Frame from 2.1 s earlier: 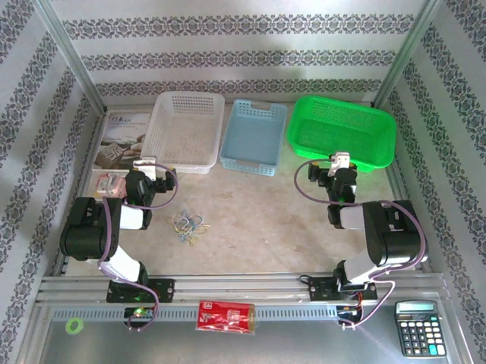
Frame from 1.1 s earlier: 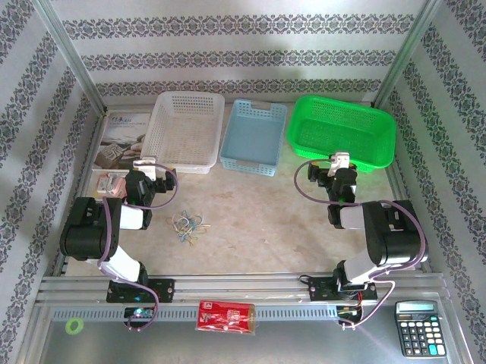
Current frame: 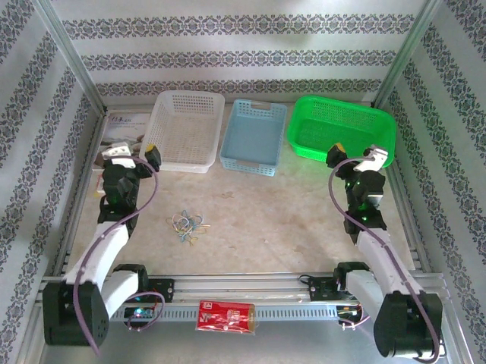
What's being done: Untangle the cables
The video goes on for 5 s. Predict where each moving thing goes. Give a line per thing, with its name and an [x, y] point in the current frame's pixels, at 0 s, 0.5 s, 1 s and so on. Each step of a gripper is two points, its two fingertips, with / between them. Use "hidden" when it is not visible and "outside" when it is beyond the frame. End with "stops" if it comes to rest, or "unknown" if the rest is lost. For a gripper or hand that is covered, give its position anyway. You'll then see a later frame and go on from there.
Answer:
tangled cable bundle: [188, 227] [188, 227] [188, 227] [188, 227] [188, 227] [198, 224] [222, 218] [237, 209] stops
yellow cable: [193, 234] [193, 234] [193, 234] [193, 234] [193, 234] [202, 233] [226, 228] [240, 218] stops
yellow cable: [178, 224] [178, 224] [178, 224] [178, 224] [178, 224] [189, 222] [216, 215] [229, 205] stops
robot's left gripper: [122, 151]/[151, 146] [137, 171]/[159, 161] [156, 198]/[173, 185] [156, 208]/[173, 193] [152, 207]/[168, 189] [153, 207]/[168, 189] [163, 203]/[178, 188] [180, 204]/[198, 194] [187, 200]/[206, 191] stops
robot's right gripper: [338, 145]/[363, 154] [269, 182]/[285, 180] [221, 230]/[234, 223] [187, 222]/[198, 214] [178, 223]/[186, 218] [193, 215]/[193, 215] [220, 208]/[220, 208] [248, 196]/[257, 194] [250, 224]/[259, 222] [235, 219]/[244, 218] [236, 221]/[241, 220]

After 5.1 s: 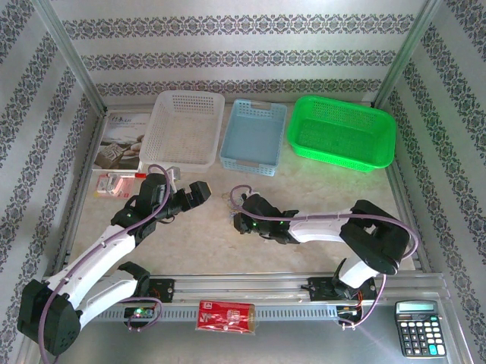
tangled cable bundle: [240, 207] [237, 209] [238, 207] [243, 206] [244, 208] [244, 208] [244, 209] [244, 209] [244, 212] [245, 215] [245, 218]
yellow cable: [242, 216] [240, 213] [241, 205] [249, 200] [251, 201] [251, 202] [250, 200] [250, 199] [248, 188] [246, 177] [245, 162]
yellow cable: [232, 202] [231, 206] [234, 206] [240, 205] [241, 206] [241, 207] [241, 207] [241, 208] [240, 212] [239, 216] [238, 219]
robot's left gripper: [190, 198]/[209, 190] [191, 200]/[209, 191] [210, 198]/[220, 193] [235, 200]/[241, 199] [239, 195]/[247, 195] [241, 192]/[251, 192] [244, 190]/[252, 191] [246, 189]/[251, 189] [239, 193]/[248, 194] [238, 186]/[246, 187] [206, 187]/[218, 189]
robot's right gripper: [236, 220]/[240, 220] [234, 214]/[235, 214] [241, 206]/[241, 206] [253, 196]/[253, 196] [258, 196]/[258, 196] [256, 197]/[256, 197] [254, 192]/[254, 192] [254, 191]/[254, 191] [254, 191]/[254, 191] [252, 184]/[252, 184] [248, 163]/[248, 163]

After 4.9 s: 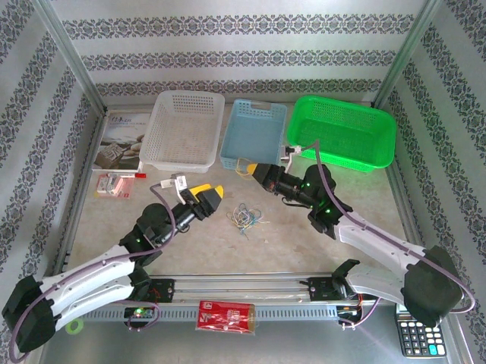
yellow cable: [244, 168] [250, 139] [254, 128] [220, 130] [186, 132] [178, 138] [177, 145] [175, 152] stops
robot's left gripper: [211, 186]/[222, 188] [202, 191]/[220, 192] [202, 189]/[222, 188] [191, 189]/[211, 184] [175, 176]/[192, 167] [176, 175]/[193, 164] [183, 179]/[203, 171] [191, 191]/[211, 183] [189, 197]/[209, 188] [192, 199]/[211, 191] [198, 200]/[216, 192]
robot's right gripper: [248, 168]/[248, 168] [254, 140]/[254, 140] [257, 128]/[257, 128] [233, 121]/[233, 121] [187, 117]/[190, 119] [183, 117]/[191, 122] [220, 124]/[226, 127] [244, 189]/[254, 187] [240, 216]/[251, 210] [243, 210]/[244, 210] [251, 199]/[251, 199]

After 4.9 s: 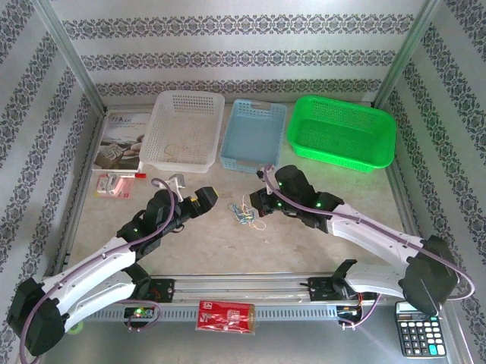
tangled cable bundle: [245, 214] [254, 215] [258, 212] [258, 213] [257, 217] [256, 217] [256, 218] [254, 217] [252, 217] stops
yellow cable: [245, 215] [252, 216] [255, 214] [256, 214] [254, 216] [253, 216] [252, 215] [253, 211] [253, 205] [254, 198] [231, 160]
robot's left gripper: [197, 200]/[215, 192] [206, 205]/[222, 198] [219, 193]/[232, 187] [223, 194]/[235, 185] [228, 214]/[240, 206] [235, 210]/[244, 203] [240, 208]/[248, 203] [245, 209]/[247, 207] [253, 191]/[254, 191] [250, 189]/[250, 189] [227, 158]/[228, 158]
robot's right gripper: [250, 197]/[250, 197] [255, 201]/[255, 201] [265, 197]/[265, 197] [262, 201]/[262, 201] [256, 206]/[256, 206] [257, 208]/[257, 208] [257, 208]/[257, 208] [257, 207]/[257, 207] [261, 218]/[261, 218] [261, 219]/[261, 219] [254, 213]/[265, 213]

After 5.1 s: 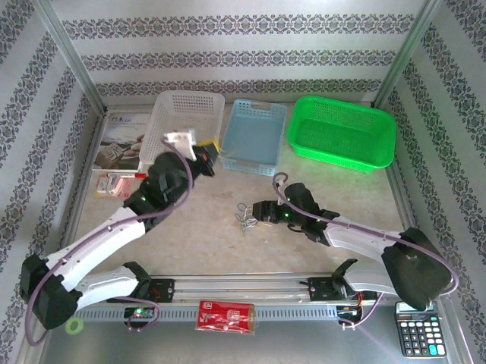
tangled cable bundle: [248, 217] [248, 217] [248, 217] [248, 217] [248, 217] [248, 217] [245, 211] [241, 205] [254, 201] [263, 208] [263, 204]
yellow cable: [225, 150] [188, 126] [191, 131] stops
robot's left gripper: [215, 143]/[216, 143] [183, 111]/[183, 111] [185, 112]/[199, 108] [177, 112]/[200, 105] [193, 153]/[214, 147] [196, 188]/[215, 181] [197, 185]/[216, 178] [205, 185]/[221, 175] [213, 186]/[227, 177] [221, 188]/[237, 181] [233, 193]/[246, 185]
robot's right gripper: [253, 208]/[265, 208] [258, 185]/[279, 186] [265, 178]/[288, 180] [260, 185]/[276, 185] [254, 213]/[268, 211] [252, 215]/[265, 212] [244, 202]/[244, 202] [244, 185]/[244, 185] [257, 187]/[257, 187] [266, 198]/[266, 198] [268, 185]/[268, 185]

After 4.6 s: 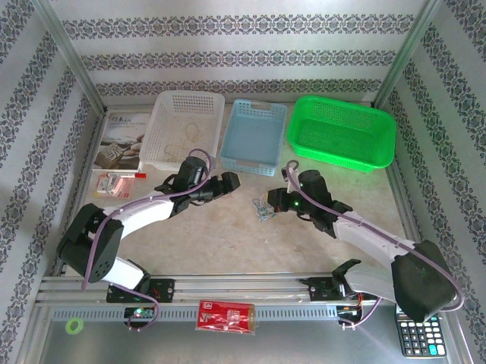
tangled cable bundle: [264, 209] [263, 203] [262, 198] [261, 197] [260, 197] [256, 198] [252, 197] [252, 198] [256, 201] stops
robot's left gripper: [224, 190]/[239, 183] [235, 194]/[248, 185] [241, 192]/[249, 182] [249, 192]/[252, 184] [251, 186]/[252, 185] [248, 180]/[249, 180] [246, 172]/[247, 172] [249, 176]/[249, 176] [254, 178]/[255, 178] stops
robot's right gripper: [267, 195]/[267, 195] [267, 183]/[267, 183] [266, 180]/[266, 180] [264, 178]/[264, 178] [264, 178]/[264, 178] [267, 189]/[267, 189] [267, 200]/[274, 201] [262, 190]/[274, 190] [258, 186]/[266, 185] [256, 185]/[264, 185] [262, 182]/[270, 182]

